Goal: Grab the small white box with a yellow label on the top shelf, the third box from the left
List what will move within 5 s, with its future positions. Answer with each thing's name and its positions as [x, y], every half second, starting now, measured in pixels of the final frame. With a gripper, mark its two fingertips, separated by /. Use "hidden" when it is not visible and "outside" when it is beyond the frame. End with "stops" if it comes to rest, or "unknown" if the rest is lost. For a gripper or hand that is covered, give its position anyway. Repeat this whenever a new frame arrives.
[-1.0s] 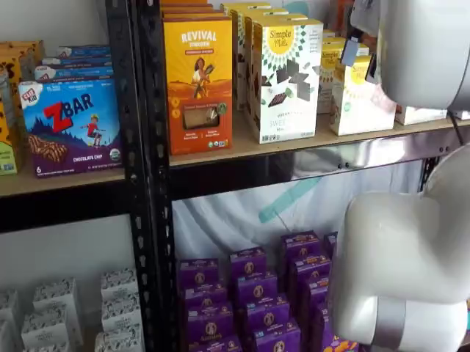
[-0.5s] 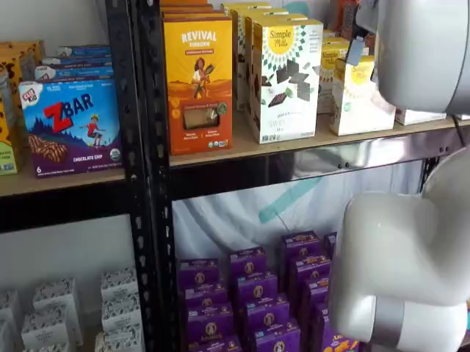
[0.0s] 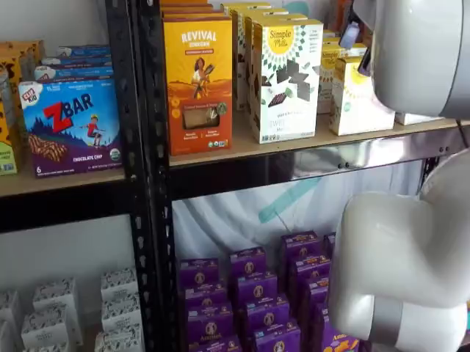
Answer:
robot gripper: [345, 48]/[363, 75] [340, 48]/[358, 74] [339, 50]/[357, 74] [344, 56]/[364, 78] [346, 59]/[367, 80] [345, 61]/[366, 82] [345, 62]/[366, 84] [344, 62]/[365, 84] [346, 64]/[363, 85] [349, 68]/[361, 85] [352, 72]/[361, 86]

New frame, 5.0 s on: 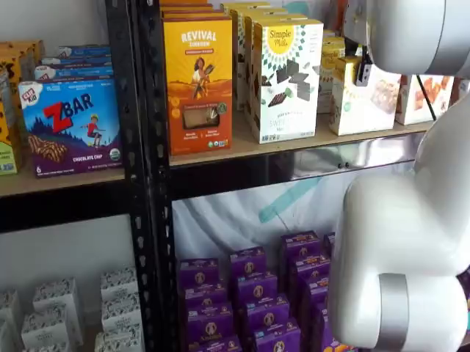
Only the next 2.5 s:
small white box with yellow label: [364, 95] [365, 95] [366, 95] [372, 97] [380, 99] [384, 100]
robot gripper: [352, 72]/[361, 86] [352, 73]/[359, 85] [353, 73]/[360, 85] [359, 74]/[366, 86] [366, 76]/[374, 87] [371, 76]/[378, 88]

